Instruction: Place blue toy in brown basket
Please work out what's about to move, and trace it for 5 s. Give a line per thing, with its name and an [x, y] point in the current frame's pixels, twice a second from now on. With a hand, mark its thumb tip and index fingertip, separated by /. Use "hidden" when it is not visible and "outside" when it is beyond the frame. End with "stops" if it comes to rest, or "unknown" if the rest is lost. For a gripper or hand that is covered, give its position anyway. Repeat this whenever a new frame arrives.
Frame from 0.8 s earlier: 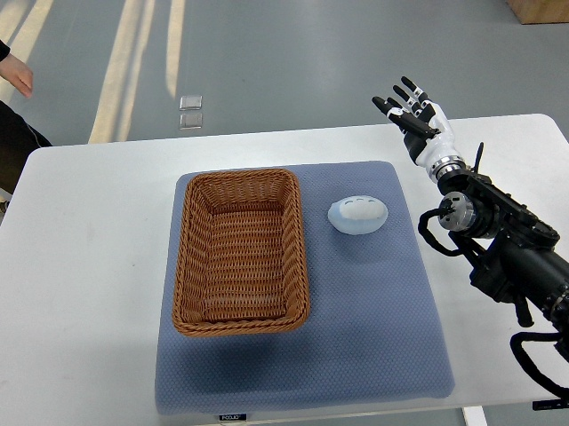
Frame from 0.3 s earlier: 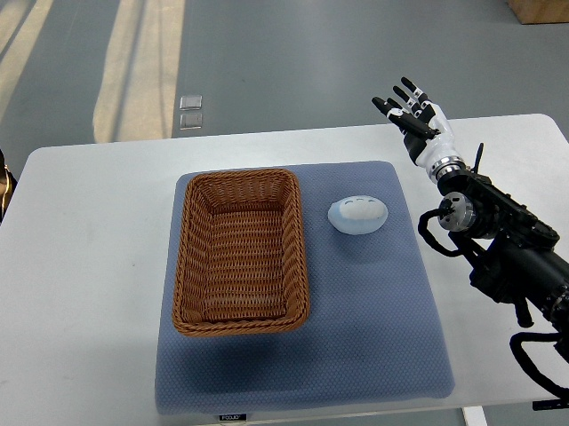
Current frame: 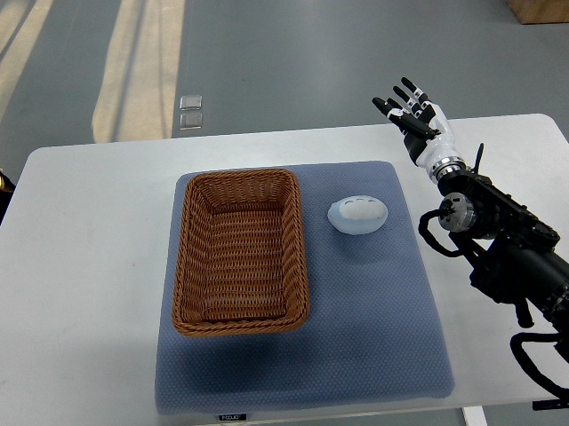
light blue plush toy: [357, 215] [357, 215] [357, 215] [357, 215] [357, 215] [357, 215] [359, 215] [358, 215] [361, 204] [363, 192] [296, 207]
right robot hand: [390, 114]/[374, 99] [391, 114]/[375, 99] [392, 113]/[376, 98] [388, 91]/[393, 78] [375, 118]/[370, 74] [374, 188]/[333, 138] [382, 233]/[336, 192] [377, 237]/[339, 196] [367, 221]/[340, 186] [355, 203]/[340, 176] [288, 219]/[274, 188]

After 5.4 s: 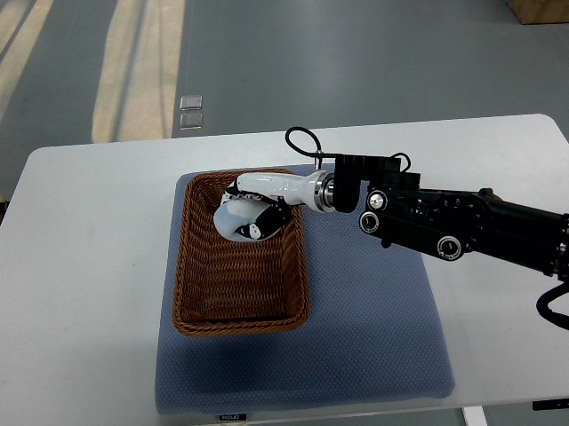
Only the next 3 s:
light blue plush toy: [244, 219] [232, 248] [226, 254] stops
right robot hand: [236, 232]/[223, 198] [237, 262]/[206, 214] [247, 173]/[229, 114] [352, 110]/[333, 88] [397, 100]/[379, 87] [420, 99]/[404, 85] [434, 99]/[419, 83]

